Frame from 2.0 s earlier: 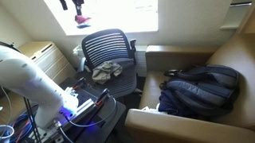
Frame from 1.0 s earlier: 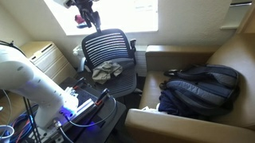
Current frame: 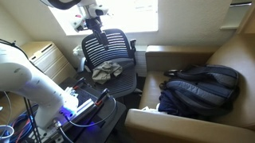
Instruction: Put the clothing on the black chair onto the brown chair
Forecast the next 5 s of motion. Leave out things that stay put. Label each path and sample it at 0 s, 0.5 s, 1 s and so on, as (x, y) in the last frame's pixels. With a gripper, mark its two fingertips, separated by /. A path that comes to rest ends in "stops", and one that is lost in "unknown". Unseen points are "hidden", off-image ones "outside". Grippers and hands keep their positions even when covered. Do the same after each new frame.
gripper: (108, 49)/(101, 44) (98, 58)/(94, 50) (97, 59)/(93, 50) (93, 63)/(89, 55) (89, 64)/(84, 57) (92, 63)/(87, 56) (96, 57)/(92, 50) (98, 58)/(93, 51) (98, 65)/(94, 58) (96, 70)/(93, 63) (102, 74)/(99, 67)

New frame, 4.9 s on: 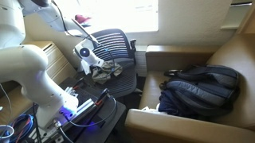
grey-beige clothing: (107, 72) (107, 72) (107, 71) (107, 71) (111, 70) (119, 58) (117, 52) (129, 40) (151, 51) (176, 69) (174, 80)
gripper: (101, 73)/(98, 66) (102, 75)/(99, 68) (106, 72)/(103, 67) (105, 70)/(105, 69) (109, 63)/(109, 62) (111, 44)/(111, 44) (110, 34)/(110, 34) (126, 17)/(126, 17) (152, 2)/(152, 2) (168, 44)/(168, 44) (159, 74)/(159, 74)

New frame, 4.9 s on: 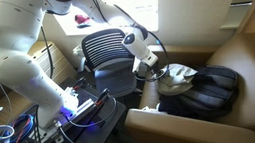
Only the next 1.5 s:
grey-beige clothing: (175, 79) (170, 79) (164, 62) (171, 59)
gripper: (159, 72)/(159, 72) (155, 69)/(155, 69) (160, 42)/(160, 42) (171, 38)/(171, 37)

